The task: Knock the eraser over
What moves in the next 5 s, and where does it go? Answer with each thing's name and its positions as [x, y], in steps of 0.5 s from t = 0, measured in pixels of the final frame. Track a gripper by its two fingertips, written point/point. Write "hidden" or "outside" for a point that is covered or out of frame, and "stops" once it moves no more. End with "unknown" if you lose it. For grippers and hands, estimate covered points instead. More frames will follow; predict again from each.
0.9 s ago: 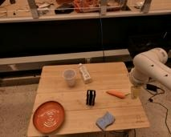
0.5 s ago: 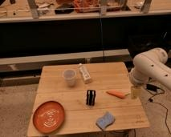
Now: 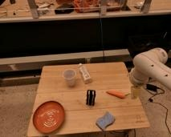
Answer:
robot's right gripper: [132, 99]/[127, 80] [132, 99]/[127, 80] [122, 102]/[117, 83] [118, 105]/[112, 87] [115, 106]/[109, 88] [113, 105]/[107, 88] [110, 100]/[107, 92] [105, 96]/[104, 95] [100, 96]/[99, 95] [96, 97]/[96, 95] [94, 97]/[93, 96]

